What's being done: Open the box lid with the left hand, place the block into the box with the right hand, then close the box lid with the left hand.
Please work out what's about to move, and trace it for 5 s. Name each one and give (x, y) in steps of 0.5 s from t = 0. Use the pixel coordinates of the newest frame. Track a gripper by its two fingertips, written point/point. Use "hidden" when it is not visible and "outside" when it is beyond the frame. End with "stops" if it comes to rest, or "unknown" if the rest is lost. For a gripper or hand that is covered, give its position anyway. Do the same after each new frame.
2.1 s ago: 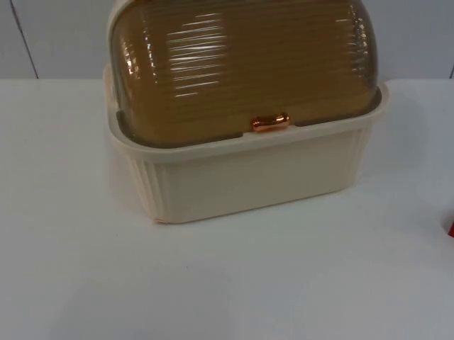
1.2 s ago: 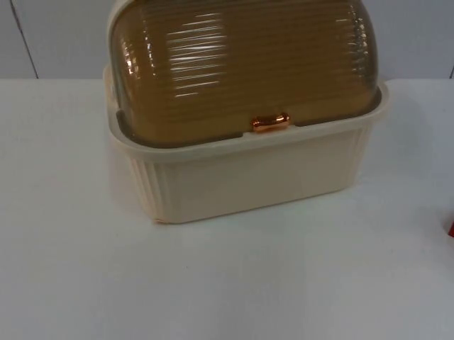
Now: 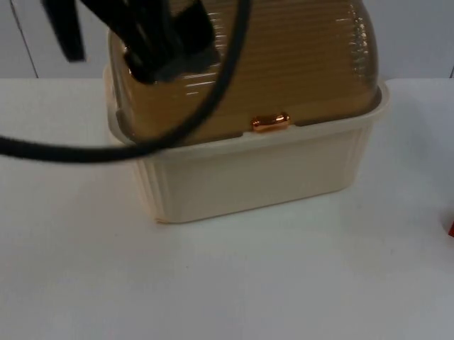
translucent amber box lid: (243, 65) (243, 65) (243, 65) (243, 65) (243, 65) (243, 65) (243, 65) (242, 58) (241, 32) (239, 12) (236, 17)
robot's left gripper: outside/(198, 58) (258, 61)/(259, 148) (266, 67)/(275, 134) (277, 120)/(277, 122) (286, 146)/(286, 146) (287, 141)/(287, 141) (278, 136)/(278, 136) (279, 138)/(279, 138) (269, 103)/(269, 103) (236, 21)/(236, 21) (252, 40)/(252, 40)

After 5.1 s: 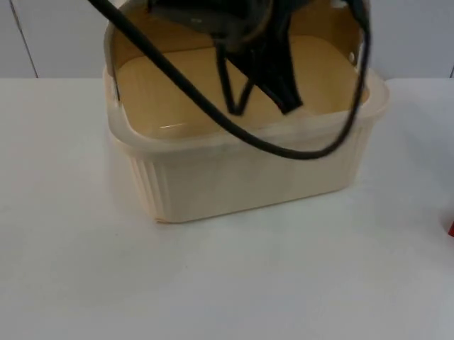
robot's left gripper: (265, 52)/(265, 53) (334, 5)/(334, 5) outside outside outside outside outside outside outside outside outside

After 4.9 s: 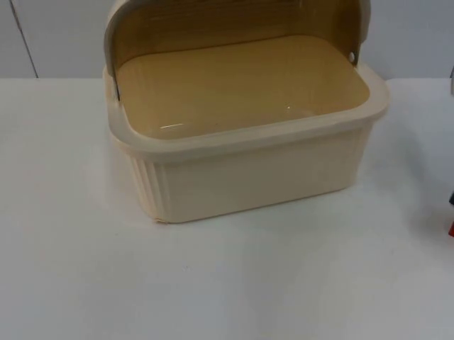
red block: (453, 229) (453, 227) (453, 225) hidden hidden hidden hidden (307, 27) (266, 48) (261, 81) (251, 106)
robot's right gripper: outside outside outside outside outside outside outside (313, 33)/(347, 25) (266, 50)/(297, 43) (265, 75)/(294, 67) (255, 92)/(308, 77)

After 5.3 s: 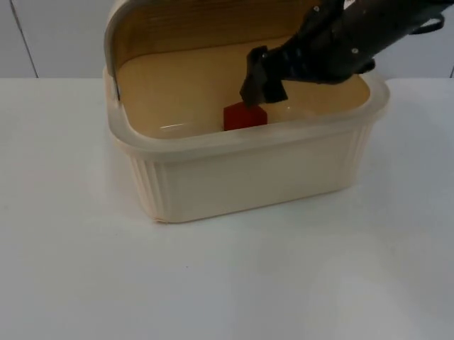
robot's right gripper: (265, 90)/(321, 75) (306, 69)/(364, 47) outside outside outside outside outside outside stops

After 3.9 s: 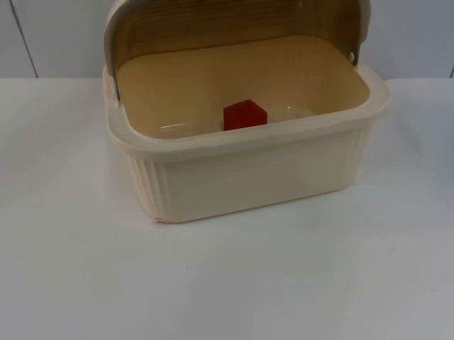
translucent amber box lid: (236, 18) (236, 18) (236, 18) (236, 18) (236, 18) (236, 17) (238, 16) (241, 22) (241, 37) (242, 53) (243, 65)
robot's left gripper: outside outside outside outside outside outside outside (271, 64)/(271, 64) (263, 144)/(263, 144) outside outside

